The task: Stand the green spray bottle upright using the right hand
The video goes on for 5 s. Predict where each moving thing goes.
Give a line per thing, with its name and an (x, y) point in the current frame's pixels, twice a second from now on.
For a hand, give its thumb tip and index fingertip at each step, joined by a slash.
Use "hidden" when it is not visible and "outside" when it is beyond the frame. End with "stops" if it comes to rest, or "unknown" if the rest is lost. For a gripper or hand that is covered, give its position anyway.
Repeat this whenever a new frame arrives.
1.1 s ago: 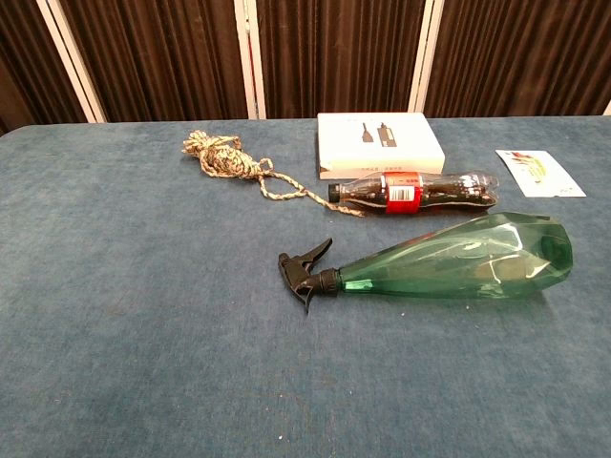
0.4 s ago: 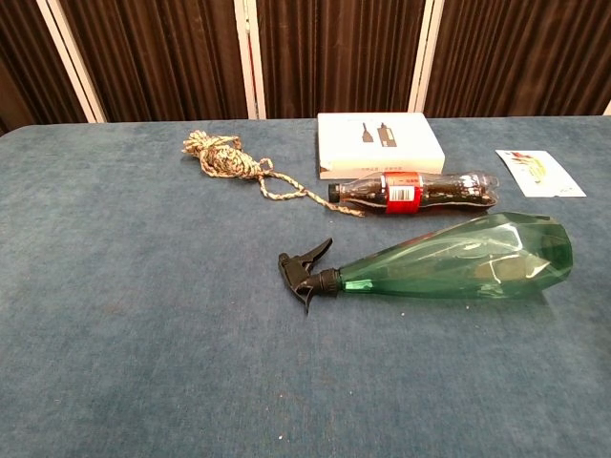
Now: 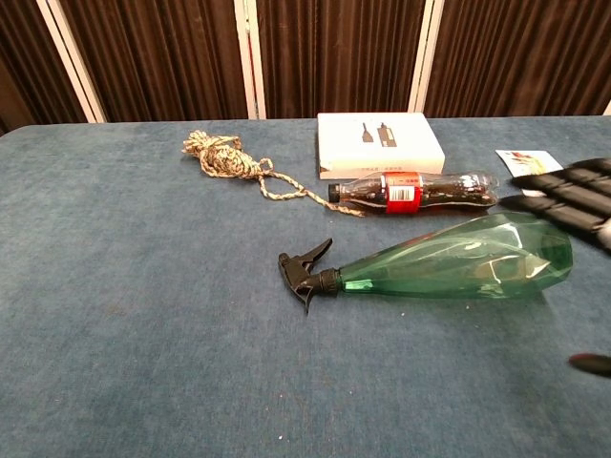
green spray bottle: (451, 263) (451, 263) (450, 263) (447, 259) (441, 245) (419, 206) (408, 127) (432, 134) (417, 169) (405, 190) (415, 184)
right robot hand: (570, 361)/(500, 202) (454, 330)/(398, 225) (421, 310)/(381, 235) (424, 298)/(387, 236) (415, 288)/(384, 224) (387, 247)/(375, 167) (375, 168)/(402, 59) (400, 174)/(436, 84) (387, 225)/(417, 130) (380, 257)/(401, 161) (390, 253)/(411, 159)

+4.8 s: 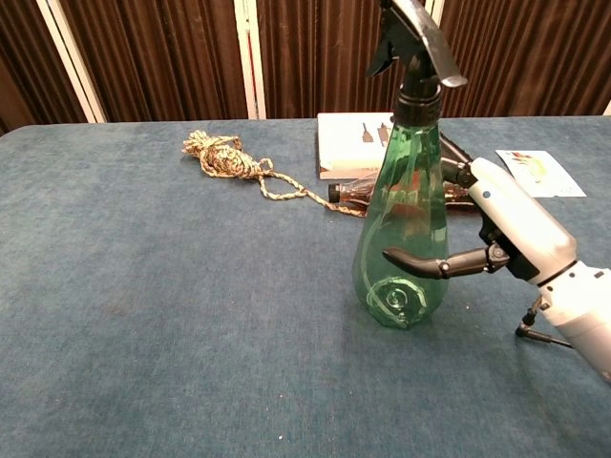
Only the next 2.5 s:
green spray bottle: (408, 187) (426, 179) (423, 174) stops
right robot hand: (384, 252)/(403, 157) (399, 254)/(424, 160) (420, 254)/(441, 122) (464, 245)/(471, 97) (491, 239)/(489, 82) outside

